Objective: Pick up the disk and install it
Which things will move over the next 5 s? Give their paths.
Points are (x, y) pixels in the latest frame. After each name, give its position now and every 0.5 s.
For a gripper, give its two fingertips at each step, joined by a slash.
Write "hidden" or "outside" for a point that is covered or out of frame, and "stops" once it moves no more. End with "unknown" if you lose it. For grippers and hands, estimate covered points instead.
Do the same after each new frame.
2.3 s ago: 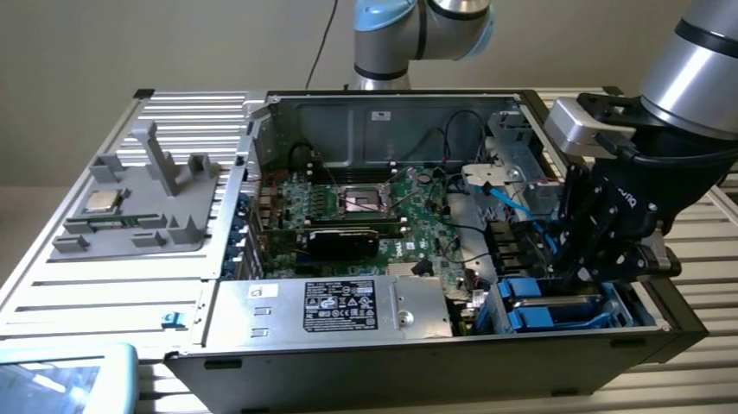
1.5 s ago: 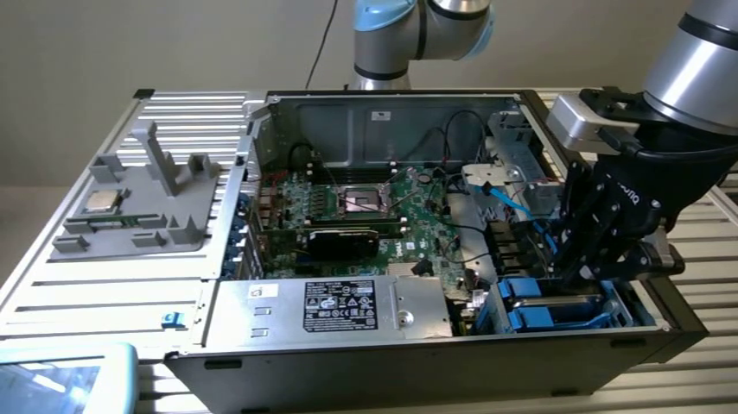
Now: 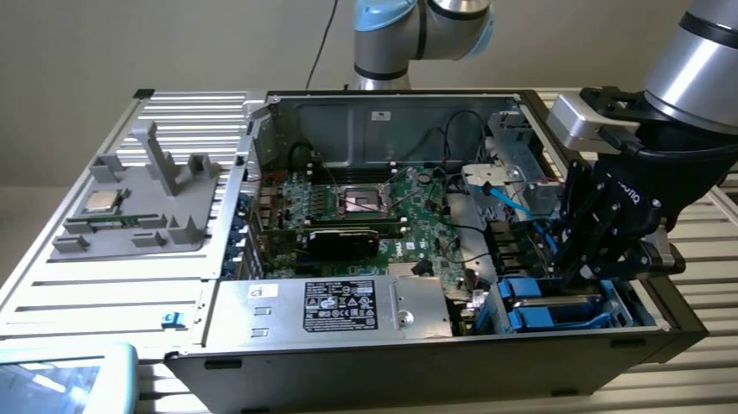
gripper: (564, 265)/(573, 282) (567, 260)/(577, 278) (577, 247)/(588, 264) (588, 232)/(599, 250) (596, 222)/(608, 240) (596, 221)/(608, 239) (596, 221)/(609, 239) (596, 221)/(609, 239) (596, 221)/(609, 239) (592, 216)/(605, 233) (584, 210)/(596, 226)

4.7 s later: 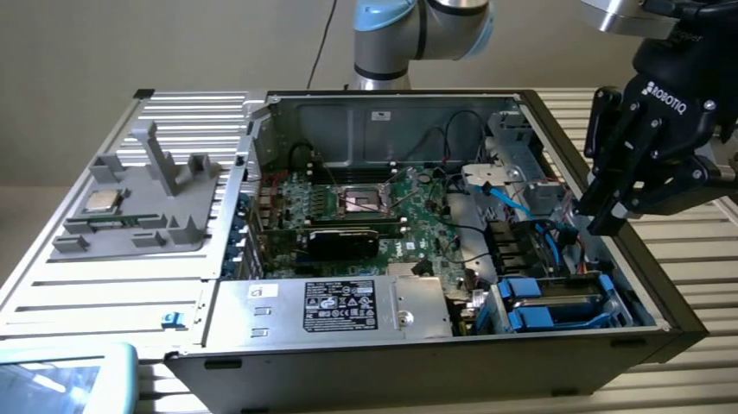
gripper: (589, 214)/(601, 230) (579, 208)/(591, 224) (565, 207)/(576, 221) (561, 213)/(571, 227) (557, 216)/(567, 231) (555, 218)/(566, 232) (553, 219)/(563, 232) (552, 223)/(563, 237) stops

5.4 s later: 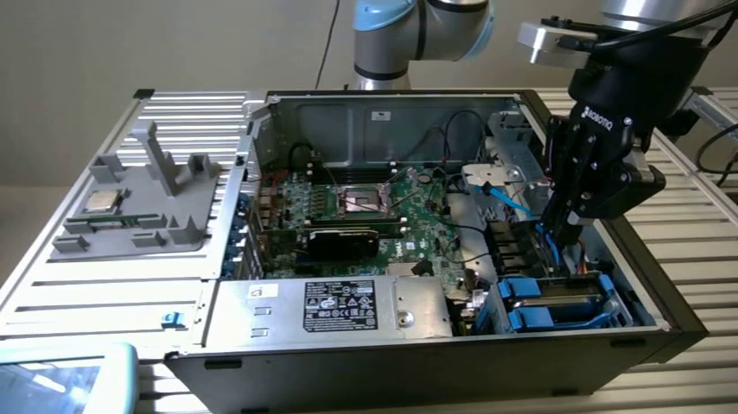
gripper: (553, 226)/(563, 239) (553, 227)/(562, 239) (556, 231)/(559, 234) (556, 230)/(558, 234) (556, 230)/(558, 234) (556, 231)/(558, 234) (556, 234)/(559, 238) (557, 237)/(560, 241) (556, 241)/(559, 245) (548, 243)/(550, 247) (550, 252)/(553, 257)

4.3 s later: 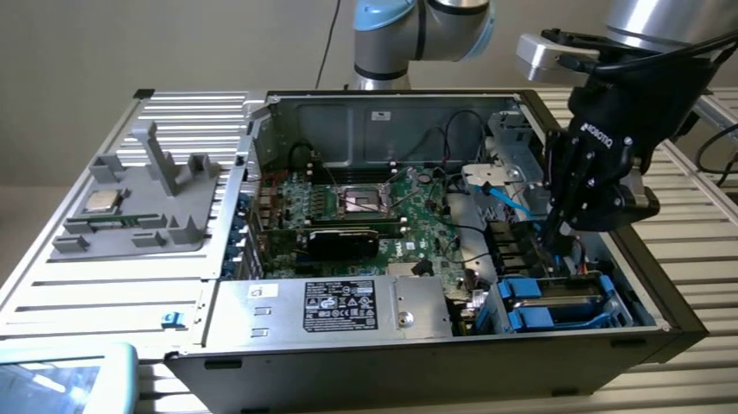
gripper: (550, 242)/(553, 246) (549, 249)/(552, 253) (551, 256)/(553, 261) (549, 259)/(552, 264) (548, 261)/(551, 266) (551, 262)/(553, 267) stops

